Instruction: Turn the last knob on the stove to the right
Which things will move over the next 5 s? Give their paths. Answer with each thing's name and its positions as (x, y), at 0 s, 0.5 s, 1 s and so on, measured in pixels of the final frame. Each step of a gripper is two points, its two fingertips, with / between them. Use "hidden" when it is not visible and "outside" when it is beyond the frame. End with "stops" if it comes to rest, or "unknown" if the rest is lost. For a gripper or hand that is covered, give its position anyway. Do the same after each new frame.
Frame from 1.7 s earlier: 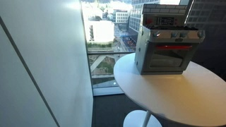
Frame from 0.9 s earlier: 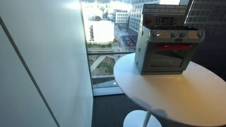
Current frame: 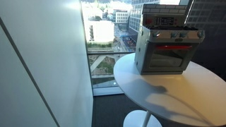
gripper: outside outside outside/(225, 14) outside/(225, 14) outside/(222, 19) outside/(211, 27) (219, 32)/(203, 29) (215, 32)/(200, 29) (212, 33)/(198, 30) (208, 35)/(195, 32) (206, 35)/(193, 32)

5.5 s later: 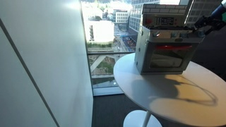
gripper: (204, 35)/(193, 32) (204, 34)/(193, 32) (203, 35)/(197, 33) (203, 35)/(197, 33) (203, 35)/(197, 33) (203, 35)/(197, 33) (203, 35)/(197, 32) (203, 36)/(198, 32) (207, 33)/(199, 26) (212, 30)/(201, 21) (221, 31)/(206, 23)

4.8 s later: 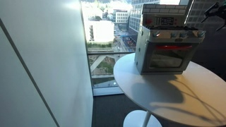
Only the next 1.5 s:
gripper: (216, 31)/(203, 23) outside/(213, 25) outside outside

